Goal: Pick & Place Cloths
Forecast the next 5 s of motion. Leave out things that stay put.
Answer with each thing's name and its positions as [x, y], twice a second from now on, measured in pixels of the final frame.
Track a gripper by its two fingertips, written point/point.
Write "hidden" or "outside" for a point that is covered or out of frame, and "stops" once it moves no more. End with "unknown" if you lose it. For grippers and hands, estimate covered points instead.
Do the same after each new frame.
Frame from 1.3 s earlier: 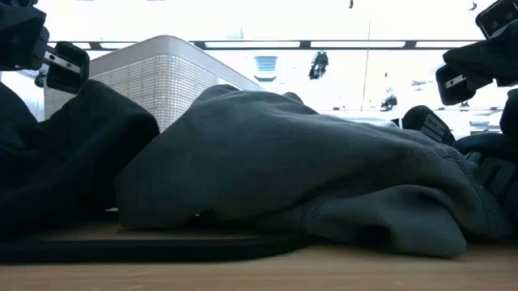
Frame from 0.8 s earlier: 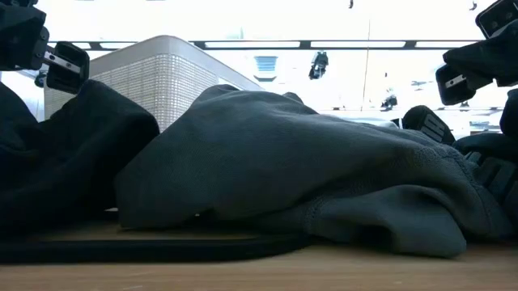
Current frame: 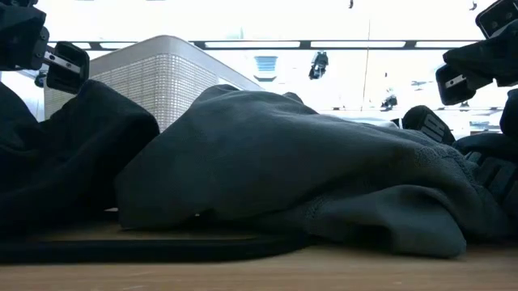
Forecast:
large black garment: [57, 160] [57, 160] [57, 160] [57, 160] [57, 160] [57, 160] [57, 160] [57, 160] [57, 161] [60, 162] [67, 152]
robot's left gripper: [33, 30]/[30, 28] [33, 29]/[30, 28] [33, 30]/[30, 28] [33, 30]/[31, 28] [51, 15]/[48, 14] outside outside outside [18, 101]/outside outside outside
robot's right gripper: [447, 57]/[447, 57] [444, 53]/[444, 53] [416, 28]/[416, 28] [408, 60]/[408, 60] [401, 79]/[401, 79] [401, 84]/[401, 84] [402, 91]/[402, 91] [402, 92]/[402, 92] [403, 98]/[403, 98] [404, 104]/[404, 104] [403, 108]/[403, 108]

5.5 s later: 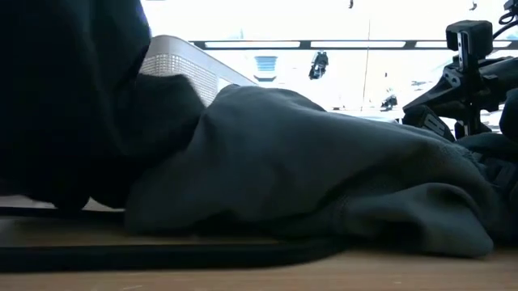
large black garment: [87, 105] [154, 39] [147, 12] [117, 34] [146, 43] [153, 54] hidden hidden hidden hidden hidden
robot's left gripper: [54, 17]/[52, 11] outside outside outside outside [163, 12]/[166, 10] [145, 45]/[156, 40] [186, 7]/outside outside outside outside
robot's right gripper: [404, 111]/[404, 111] [404, 111]/[404, 111] [404, 111]/[404, 111] [403, 111]/[403, 111] [403, 111]/[403, 111] [402, 111]/[402, 111] [402, 111]/[402, 111] [398, 89]/[398, 89] [397, 44]/[397, 44] [438, 33]/[438, 33] [441, 108]/[444, 120]

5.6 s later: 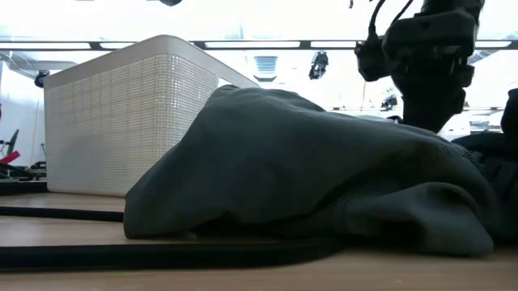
black Puma underwear: [484, 165] [485, 166] [486, 167] [486, 167] [487, 167] [487, 165] [469, 124] [435, 93] [397, 79] [360, 65] [372, 64]
robot's right gripper: [407, 154]/[410, 158] [373, 81]/[373, 81] [438, 62]/[438, 64] [483, 115]/[490, 137] [506, 172]/[513, 183] [497, 171]/[497, 172] [397, 81]/[397, 81] [333, 6]/[333, 6] outside outside outside

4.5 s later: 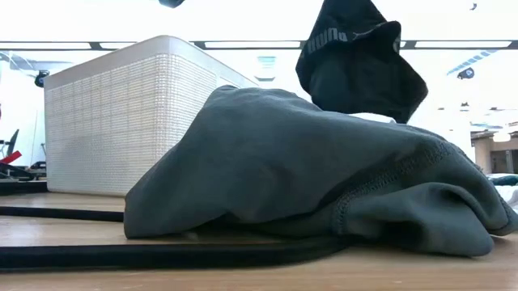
black Puma underwear: [360, 65] [372, 64] [383, 63] [381, 67] [379, 71] [376, 74] [369, 88] [377, 114] hidden hidden hidden
robot's left gripper: outside outside outside outside outside [218, 3]/outside outside outside stops
robot's right gripper: outside outside outside outside outside outside [359, 25]/[359, 25] [366, 76]/[366, 76] [373, 115]/[378, 115] [341, 76]/[354, 84] [306, 87]/[317, 95]

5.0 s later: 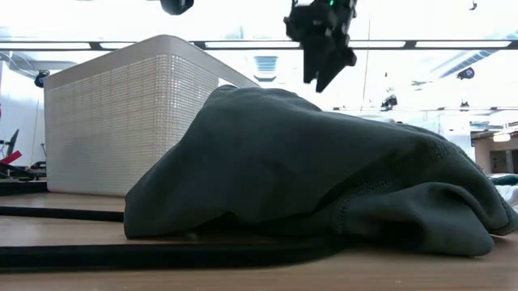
small black garment: hidden hidden [324, 131] [334, 112] [351, 81] [367, 50] [376, 87] [384, 116] hidden hidden hidden
robot's right gripper: [306, 87]/[317, 95] [315, 145]/[323, 147] [320, 145]/[321, 145] [318, 51]/[319, 51] outside outside [373, 51]/[373, 51] [374, 103]/[374, 103] [370, 119]/[375, 115] [345, 65]/[356, 68] [304, 49]/[313, 56]

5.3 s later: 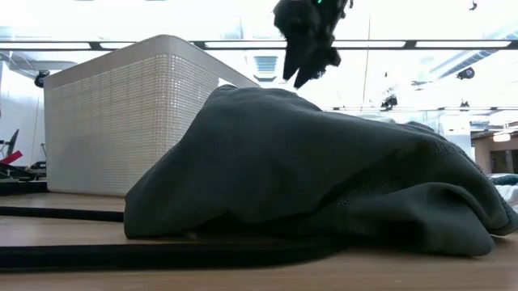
small black garment: hidden hidden hidden hidden hidden [308, 49] [351, 36] [375, 71] [377, 105] [397, 129] [401, 129]
robot's right gripper: [284, 82]/[294, 90] [279, 137]/[290, 140] [287, 153]/[291, 154] [288, 116]/[288, 116] [295, 40]/[295, 40] outside outside [352, 12]/[352, 12] [357, 81]/[357, 81] [385, 141]/[385, 141] [365, 108]/[369, 109]

